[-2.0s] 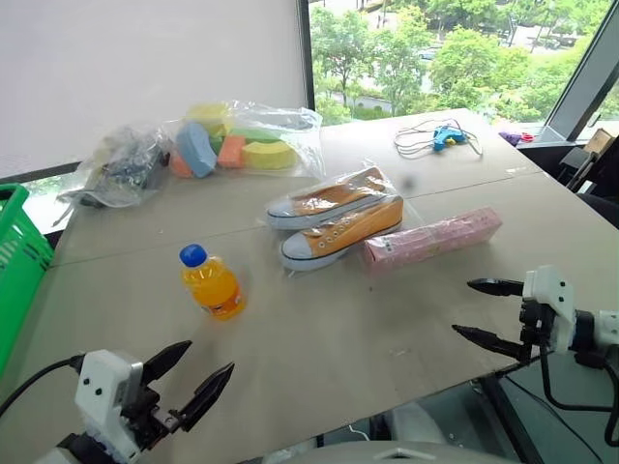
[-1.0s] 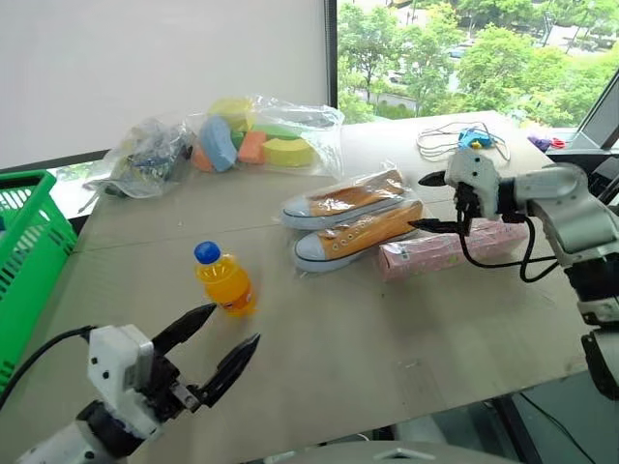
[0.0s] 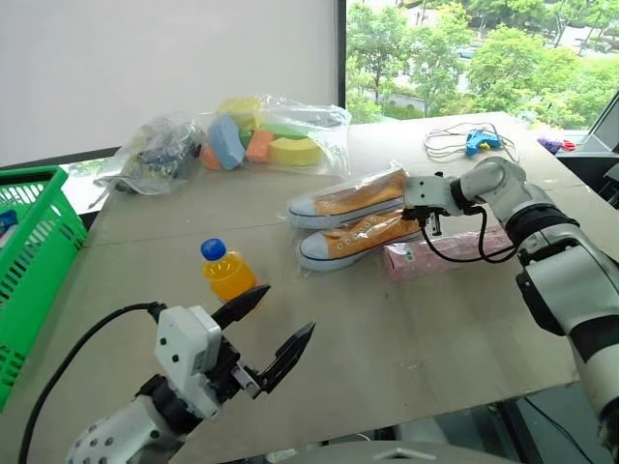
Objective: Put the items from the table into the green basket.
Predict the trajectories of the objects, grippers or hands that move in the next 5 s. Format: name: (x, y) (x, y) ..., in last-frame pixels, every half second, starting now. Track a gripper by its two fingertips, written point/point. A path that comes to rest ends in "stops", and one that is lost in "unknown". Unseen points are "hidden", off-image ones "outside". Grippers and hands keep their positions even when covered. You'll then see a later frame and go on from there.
bagged orange sneakers: (356, 219) (360, 215) (363, 211) (367, 211) (371, 211) (372, 211) (372, 211) (372, 211) (376, 212) (374, 213) (364, 209)
orange drink bottle: (230, 276) (230, 278) (229, 278) (233, 276) (237, 274) stops
long pink box: (458, 248) (459, 250) (458, 250) (462, 252) (466, 254) (467, 255) (467, 255) (467, 254) (471, 257) (467, 254) (458, 243)
left gripper: (271, 285)/(315, 323) (275, 273)/(320, 309) (279, 265)/(323, 299) (277, 265)/(322, 299) (275, 265)/(321, 299) (276, 266)/(321, 299) (275, 265)/(321, 299) (275, 264)/(321, 298) (277, 264)/(324, 296) (281, 262)/(327, 296) (285, 267)/(329, 302)
right gripper: (402, 214)/(406, 221) (416, 170)/(411, 184) (424, 143)/(405, 166) (405, 158)/(391, 176) (386, 172)/(377, 186) (373, 184)/(364, 198) (369, 202)/(360, 214) (364, 221)/(356, 229) (369, 200)/(362, 222) (368, 244)/(376, 286) (362, 227)/(368, 266)

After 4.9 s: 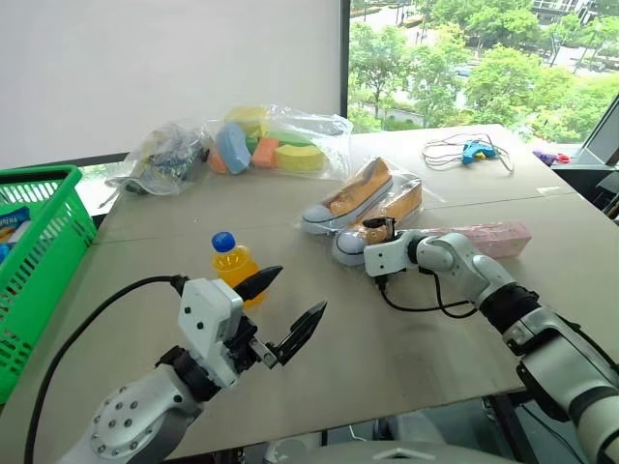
bagged orange sneakers: (365, 210) (369, 188) (408, 91) (523, 157) (532, 192) (539, 199) stops
orange drink bottle: (238, 272) (237, 271) (241, 270) (231, 274) (226, 279) (230, 276) (233, 274) (236, 270) (236, 269) (234, 272) (226, 277)
long pink box: (457, 243) (464, 244) (472, 243) (469, 240) (457, 239) (461, 241) stops
left gripper: (283, 267)/(327, 302) (290, 266)/(335, 299) (288, 254)/(333, 288) (294, 248)/(339, 283) (249, 265)/(298, 292) (184, 294)/(232, 311) (181, 296)/(225, 310) (215, 291)/(234, 299) (226, 289)/(231, 293) (218, 285)/(245, 289) (206, 278)/(251, 281)
right gripper: (363, 223)/(368, 268) (371, 215)/(375, 238) (416, 98)/(405, 121) (487, 151)/(481, 173) (499, 185)/(495, 203) (421, 203)/(420, 242) (376, 226)/(379, 280) (370, 233)/(373, 289) (366, 232)/(369, 287) stops

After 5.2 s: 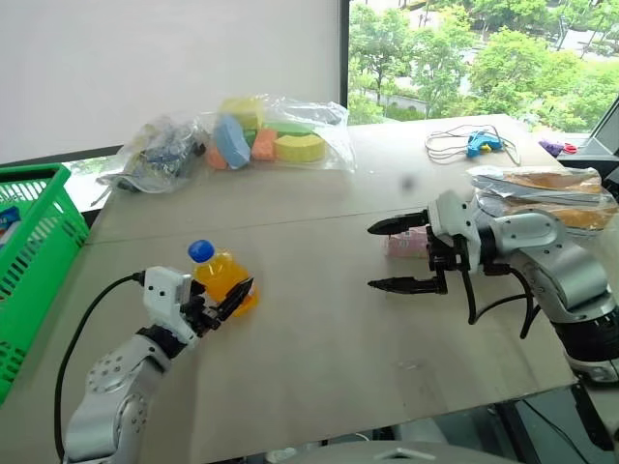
bagged orange sneakers: (543, 200) (550, 208) (561, 216) (558, 214) (531, 196) (506, 184) (510, 177) (507, 175) (491, 170) (479, 168) (479, 168)
long pink box: (462, 241) (468, 245) (477, 252) (474, 250) (452, 238) (431, 233) (435, 227) (434, 226) (422, 223) (411, 223) (412, 223)
left gripper: (201, 276)/(253, 277) outside outside outside (344, 235)/(371, 259) (368, 230)/(397, 257) (364, 233)/(397, 259) (369, 237)/(402, 263) (363, 233)/(397, 258) (349, 222)/(383, 245) (359, 215)/(384, 241)
right gripper: (367, 230)/(368, 283) (252, 165)/(233, 219) (195, 139)/(166, 194) (234, 146)/(209, 199) (420, 180)/(396, 215) (456, 198)/(427, 227) (466, 224)/(438, 253) (479, 244)/(450, 272) (472, 238)/(443, 267) (455, 224)/(425, 252) (457, 226)/(426, 256)

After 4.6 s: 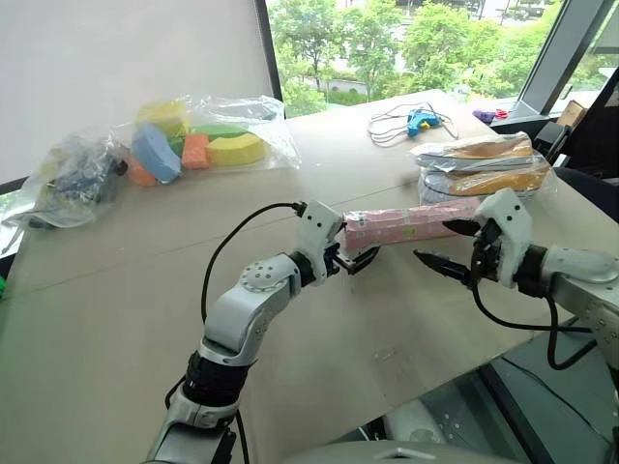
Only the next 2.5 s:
bagged orange sneakers: (483, 169) (478, 167) (461, 164) (440, 161) (489, 184) (567, 220)
long pink box: (413, 223) (412, 223) (401, 222) (330, 177) (246, 113) hidden
left gripper: (347, 223)/(380, 246) (362, 213)/(385, 240) (368, 208)/(383, 235) (311, 180)/(325, 197) (230, 137)/(250, 144) outside
right gripper: (442, 222)/(413, 251) (460, 227)/(429, 257) (476, 230)/(444, 264) (449, 211)/(420, 253) (354, 161)/(334, 215) (279, 131)/(265, 199)

